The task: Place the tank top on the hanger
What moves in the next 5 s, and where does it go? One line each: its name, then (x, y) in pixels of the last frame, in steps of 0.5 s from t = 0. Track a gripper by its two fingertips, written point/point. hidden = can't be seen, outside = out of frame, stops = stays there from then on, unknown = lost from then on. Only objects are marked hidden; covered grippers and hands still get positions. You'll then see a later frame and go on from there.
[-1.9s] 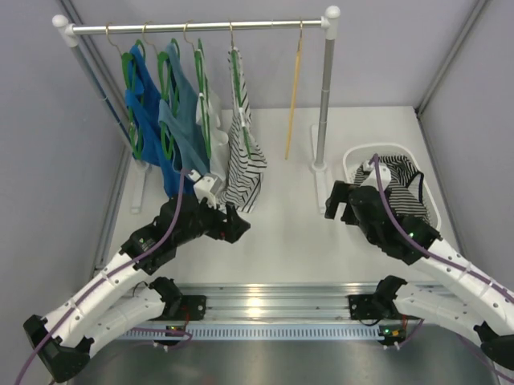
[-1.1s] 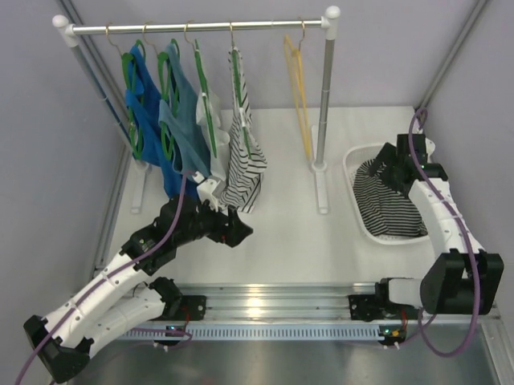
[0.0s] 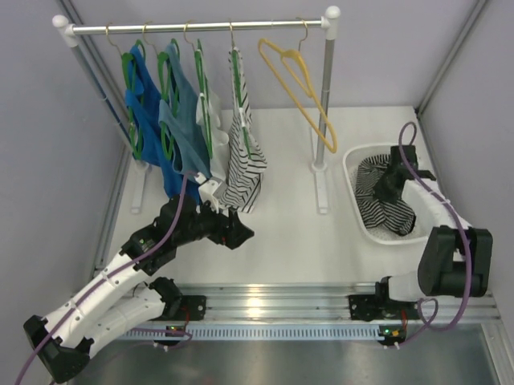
black striped tank top: (385, 193) (373, 146) (345, 192) (301, 245) (293, 251) (289, 255) stops
robot's left gripper: (233, 222)/(253, 233) (230, 206)/(250, 217) (223, 201)/(245, 210) (214, 199)/(238, 204) (231, 216)/(252, 222) (285, 238)/(303, 245) (339, 247)/(353, 251) (355, 245)/(356, 245) (347, 246)/(347, 246) (347, 242)/(347, 242) (342, 237)/(342, 237)
robot's right gripper: (376, 195)/(377, 196) (376, 138)/(376, 138) (337, 180)/(337, 180) (261, 242)/(273, 239) (309, 212)/(323, 213) (344, 217)/(357, 219) (366, 210)/(376, 212) (365, 209)/(376, 211) (356, 216)/(370, 217) (357, 219)/(367, 220) (361, 219)/(362, 219)

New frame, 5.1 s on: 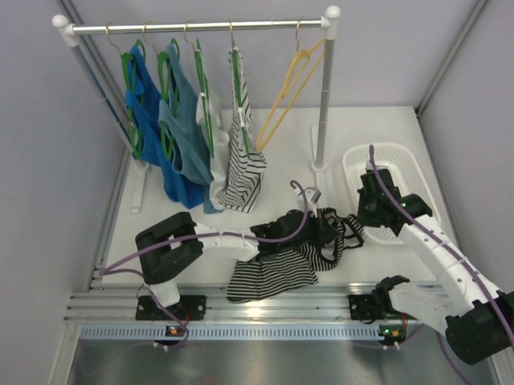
black striped tank top: (289, 255) (285, 256) (274, 251) (260, 252) stops
yellow hanger: (292, 88) (292, 88) (292, 88) (292, 88) (292, 88) (292, 88) (292, 88) (292, 88) (292, 88) (289, 85) (280, 81)
robot's left gripper: (339, 234)/(339, 234) (318, 230)/(318, 230) (270, 213)/(270, 213) (253, 242)/(254, 242) (241, 245)/(251, 249) (247, 154)/(258, 167) (278, 75)/(300, 83) (274, 87)/(293, 96) (282, 101)/(284, 102) (278, 97)/(278, 97) (271, 95)/(272, 95)
robot's right gripper: (360, 219)/(363, 220) (350, 220)/(364, 221) (340, 219)/(353, 218) (331, 220)/(346, 219) (329, 213)/(347, 212) (328, 207)/(346, 206) stops

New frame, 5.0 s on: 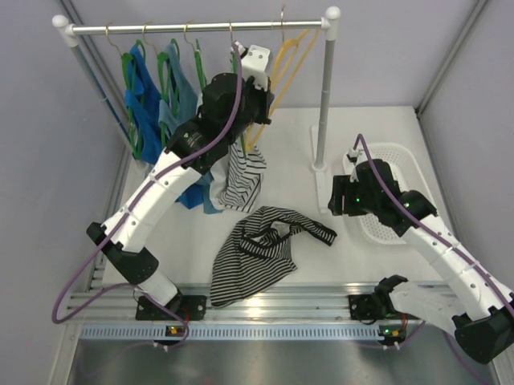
yellow hanger: (279, 81) (275, 98) (260, 157) (249, 210) (244, 220) (242, 222) (242, 227) (249, 231) (259, 229) (270, 229) (280, 229)
robot's left gripper: (271, 96)/(271, 96) (263, 116)/(264, 117) (239, 178)/(240, 178) (228, 224)/(228, 224) (222, 226)/(222, 226) (222, 228)/(222, 229) (223, 233)/(223, 234) (227, 246)/(227, 246) (238, 236)/(238, 236) (250, 238)/(250, 238) (263, 240)/(263, 240)
robot's right gripper: (330, 205)/(348, 203) (329, 205)/(348, 203) (331, 219)/(347, 218) (321, 243)/(337, 241) (318, 240)/(334, 237) (322, 242)/(336, 240) (328, 236)/(329, 235) (324, 218)/(324, 217) (324, 213)/(324, 213) (328, 206)/(328, 206) (326, 206)/(327, 206)

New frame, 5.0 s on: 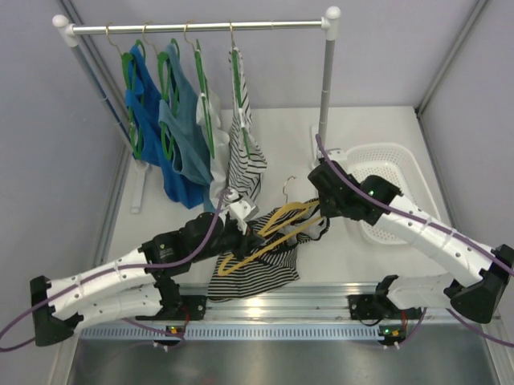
black striped tank top: (263, 254) (265, 254) (268, 254) (271, 253) stops
yellow hanger: (280, 229) (291, 226) (298, 225) (305, 225) (312, 225) (317, 227) (317, 227) (318, 227) (320, 225) (326, 221) (326, 219)
robot's left gripper: (263, 239)/(264, 239) (281, 232)/(281, 232) (289, 232)/(289, 233) (298, 231)/(298, 231) (303, 234)/(303, 234) (289, 212)/(300, 219) (258, 226)/(272, 229) (259, 241)/(275, 243) (267, 244)/(267, 244) (263, 250)/(263, 250) (267, 243)/(267, 243)
robot's right gripper: (326, 206)/(327, 206) (327, 203)/(327, 203) (330, 196)/(346, 194) (314, 195)/(331, 189) (320, 191)/(321, 191) (324, 194)/(325, 194) (325, 194)/(325, 194) (324, 195)/(324, 195) (328, 194)/(328, 194) (336, 189)/(337, 189) (337, 187)/(337, 187)

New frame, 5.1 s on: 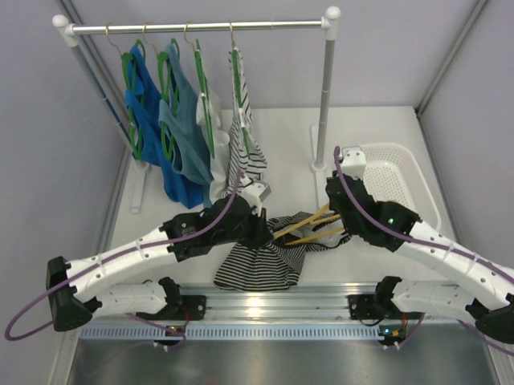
black striped tank top: (272, 252) (274, 247) (279, 244) (281, 243) (282, 242) (284, 234) (291, 218) (299, 206) (298, 204) (294, 203) (292, 211)
yellow hanger: (326, 218) (323, 207) (322, 201) (320, 199) (319, 196) (317, 188) (314, 170) (313, 155) (309, 151) (304, 156) (300, 172)
robot's left gripper: (272, 238)/(272, 238) (292, 209)/(293, 209) (281, 187)/(295, 196) (280, 203)/(293, 218) (293, 201)/(301, 213) (293, 202)/(294, 203) (282, 177)/(283, 179) (286, 166)/(287, 168) (283, 166)/(284, 168) (276, 166)/(277, 167) (277, 186)/(278, 187)
robot's right gripper: (336, 186)/(336, 186) (332, 174)/(333, 174) (331, 166)/(331, 166) (330, 162)/(330, 162) (327, 159)/(328, 159) (329, 150)/(332, 149) (319, 129)/(354, 123) (334, 123)/(372, 117) (310, 142)/(342, 123) (342, 139)/(375, 124) (311, 108)/(341, 99)

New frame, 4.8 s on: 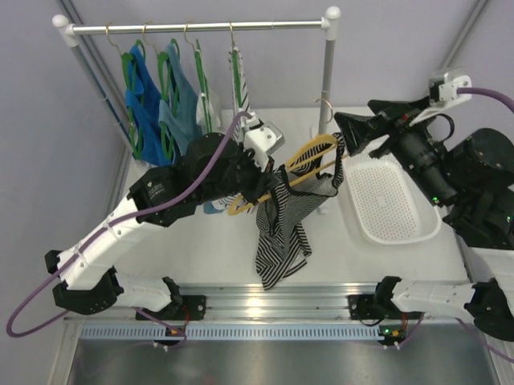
black striped tank top: (292, 209) (291, 216) (291, 216) (291, 216) (293, 220) (294, 222) (294, 221) (293, 209) (291, 183) (283, 186) (276, 188)
yellow hanger: (300, 169) (300, 176) (299, 176) (299, 176) (303, 183) (307, 188) (312, 185) (307, 171) (288, 128) (273, 126) (264, 120)
robot's left gripper: (277, 179)/(278, 180) (275, 187)/(277, 189) (273, 187)/(275, 188) (274, 186)/(275, 187) (283, 194)/(284, 195) (292, 199)/(293, 200) (298, 200)/(300, 201) (289, 191)/(291, 192) (265, 138)/(268, 139) (257, 150)/(259, 150) (263, 126)/(265, 126)
robot's right gripper: (334, 112)/(366, 101) (309, 113)/(325, 109) (324, 113)/(324, 113) (326, 113)/(327, 113) (327, 116)/(327, 116) (327, 117)/(329, 118) (315, 119)/(349, 120) (329, 111)/(365, 112) (364, 102)/(402, 106) (365, 108)/(402, 111) (354, 117)/(392, 119)

